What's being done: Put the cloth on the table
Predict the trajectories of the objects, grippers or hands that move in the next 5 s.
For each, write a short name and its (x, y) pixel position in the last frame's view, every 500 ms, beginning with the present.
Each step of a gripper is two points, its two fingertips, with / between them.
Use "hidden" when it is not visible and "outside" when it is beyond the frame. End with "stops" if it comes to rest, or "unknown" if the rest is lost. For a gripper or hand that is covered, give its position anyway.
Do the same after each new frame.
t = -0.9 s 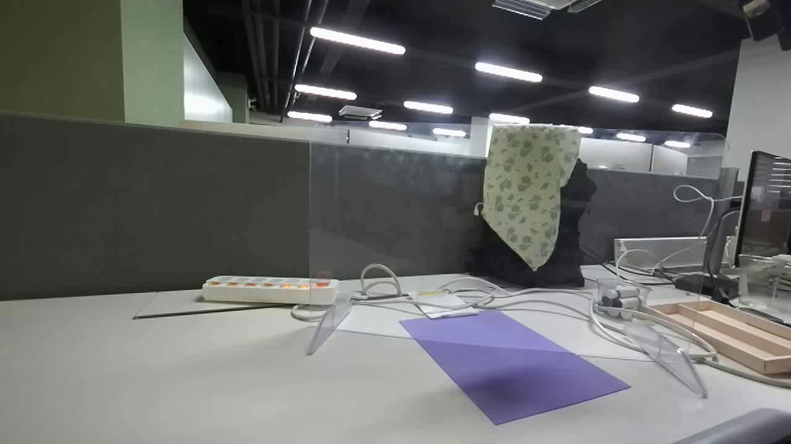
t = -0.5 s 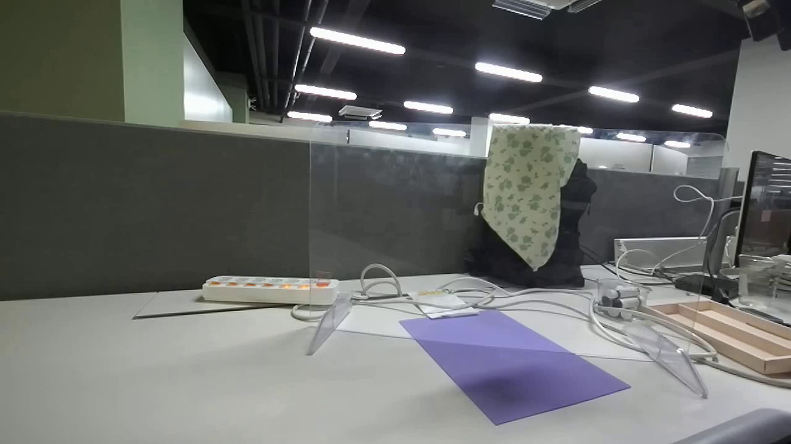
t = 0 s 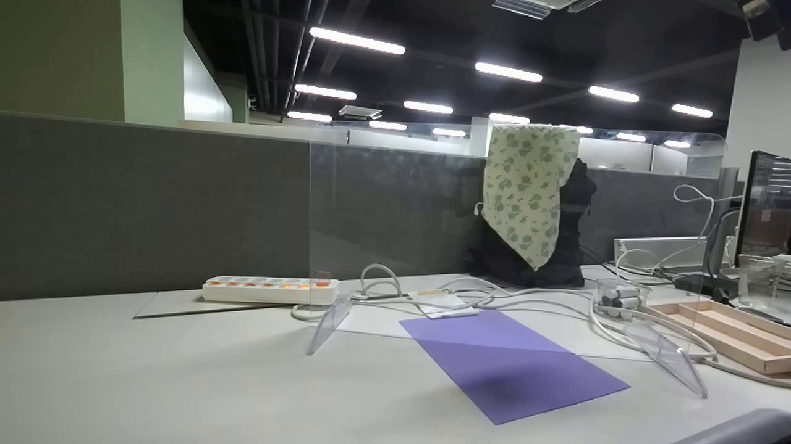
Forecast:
green floral cloth: (528, 189) (528, 189) (528, 189) (528, 189) (528, 189) (527, 189) (518, 190) (512, 189) (496, 197) (468, 233) (423, 287)
black robot gripper: (760, 37)/(789, 43) (657, 68)/(709, 71) (607, 89)/(663, 88) (566, 107)/(623, 105) (538, 120)/(591, 122) (519, 132)/(566, 135) (521, 136)/(546, 137) (530, 135)/(538, 136) (508, 145)/(515, 146) (443, 176)/(452, 176) (421, 189)/(442, 185)

